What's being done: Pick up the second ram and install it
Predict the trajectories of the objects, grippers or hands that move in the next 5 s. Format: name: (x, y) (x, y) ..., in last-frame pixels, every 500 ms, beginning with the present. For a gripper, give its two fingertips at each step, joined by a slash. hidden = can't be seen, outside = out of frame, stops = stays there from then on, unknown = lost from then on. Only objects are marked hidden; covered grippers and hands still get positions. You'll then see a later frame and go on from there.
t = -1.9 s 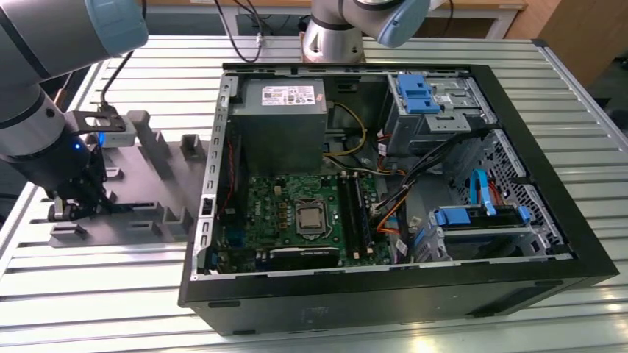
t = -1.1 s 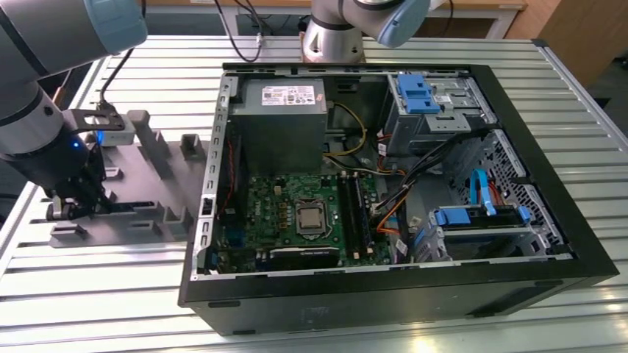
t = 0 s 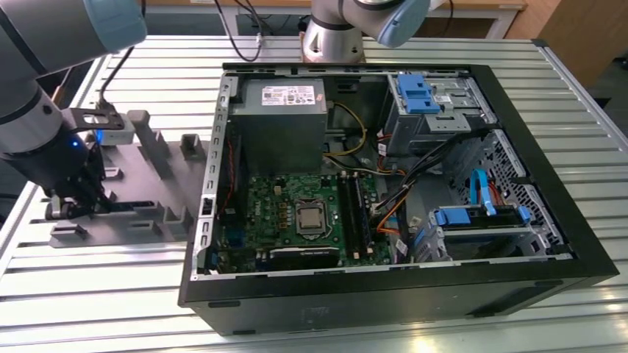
RAM stick: (111, 207) (109, 206) (108, 205) (107, 204) (107, 203) (106, 202) (105, 201) (104, 200) (103, 199) stops
gripper: (104, 209)/(103, 212) (103, 208)/(102, 210) (102, 207)/(101, 209) (102, 207)/(101, 209) (101, 206)/(100, 208) (100, 205)/(99, 207) (99, 204)/(98, 206) (98, 203)/(97, 205) (96, 201)/(95, 203) stops

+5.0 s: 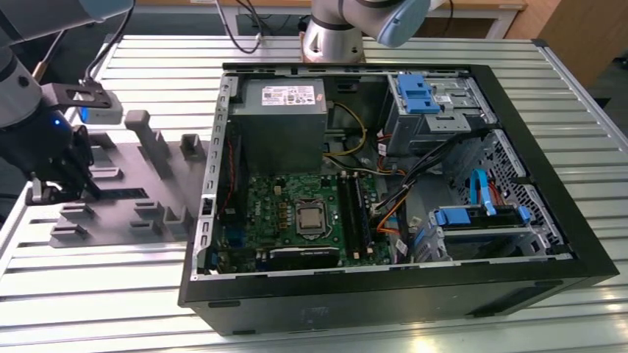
RAM stick: (99, 195) (97, 193) (96, 191) (94, 189) (93, 187) (91, 185) (90, 183) (88, 181) (87, 180) stops
gripper: (93, 197)/(92, 200) (91, 195)/(90, 198) (89, 193)/(88, 196) (87, 192)/(86, 194) (85, 190)/(84, 192) (84, 188)/(83, 191) (82, 186)/(81, 189) (81, 185)/(80, 187) (79, 183)/(78, 186) stops

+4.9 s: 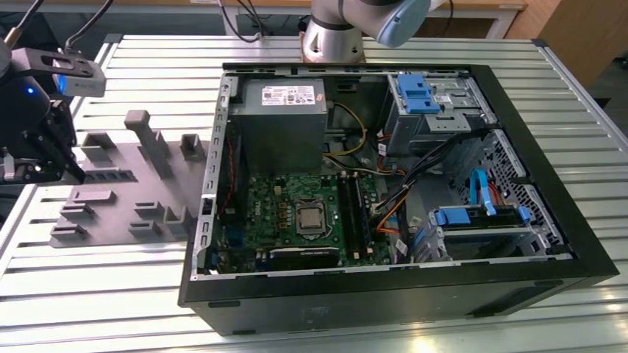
RAM stick: (85, 177) (84, 176) (83, 175) (82, 173) (80, 171) (78, 169) (75, 166) (71, 162) (68, 159) (66, 156) (64, 153)
gripper: (77, 181)/(76, 183) (75, 180)/(74, 182) (74, 178)/(73, 180) (72, 176)/(71, 179) (71, 174)/(69, 177) (68, 172)/(67, 175) (65, 169)/(64, 171) (62, 166)/(61, 168) (59, 163)/(58, 166) (57, 160)/(55, 163) (54, 158)/(53, 160)

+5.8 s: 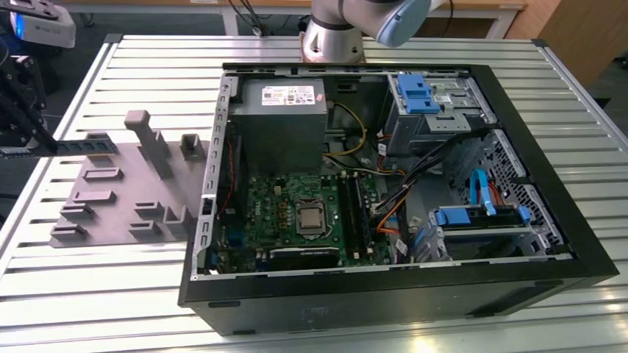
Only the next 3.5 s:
RAM stick: (60, 148) (55, 143) (53, 140) (50, 136) (46, 132) (43, 128) (39, 123) (35, 120)
gripper: (49, 152)/(48, 155) (44, 147)/(43, 150) (41, 144)/(40, 147) (38, 141)/(36, 144) (34, 137)/(33, 140) (30, 133)/(28, 136) (25, 128)/(24, 131) (21, 123)/(19, 126)

